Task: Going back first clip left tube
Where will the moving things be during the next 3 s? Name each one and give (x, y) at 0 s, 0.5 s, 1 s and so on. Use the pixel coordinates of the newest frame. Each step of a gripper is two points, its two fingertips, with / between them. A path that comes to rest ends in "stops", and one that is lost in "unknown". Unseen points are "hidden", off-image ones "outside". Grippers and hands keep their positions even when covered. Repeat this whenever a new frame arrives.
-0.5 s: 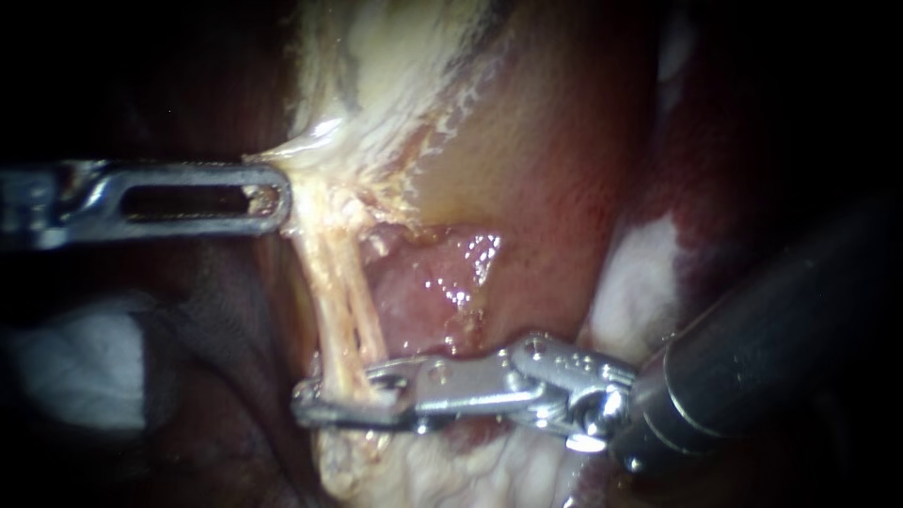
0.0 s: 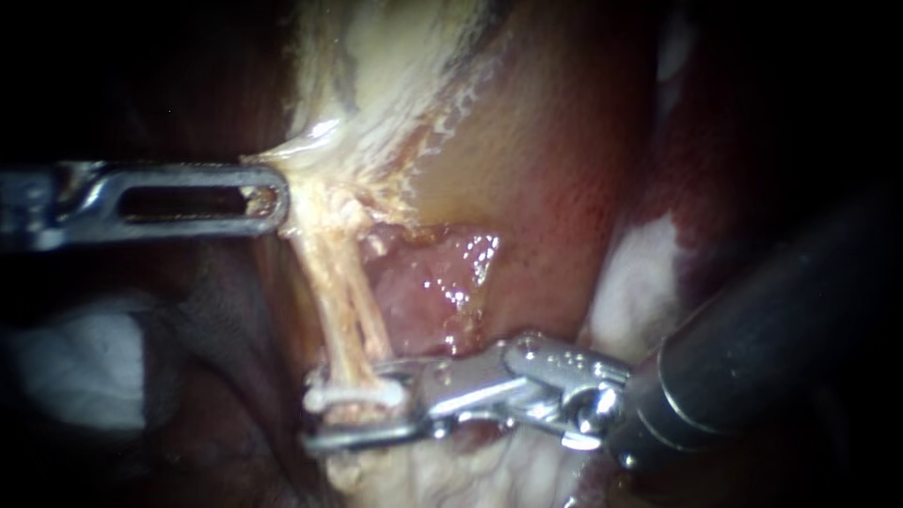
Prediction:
right gripper: (310, 380)/(306, 443) (321, 358)/(323, 442) (338, 345)/(344, 446) (377, 369)/(388, 473) (446, 337)/(459, 447) (521, 290)/(537, 408) (581, 253)/(600, 377)

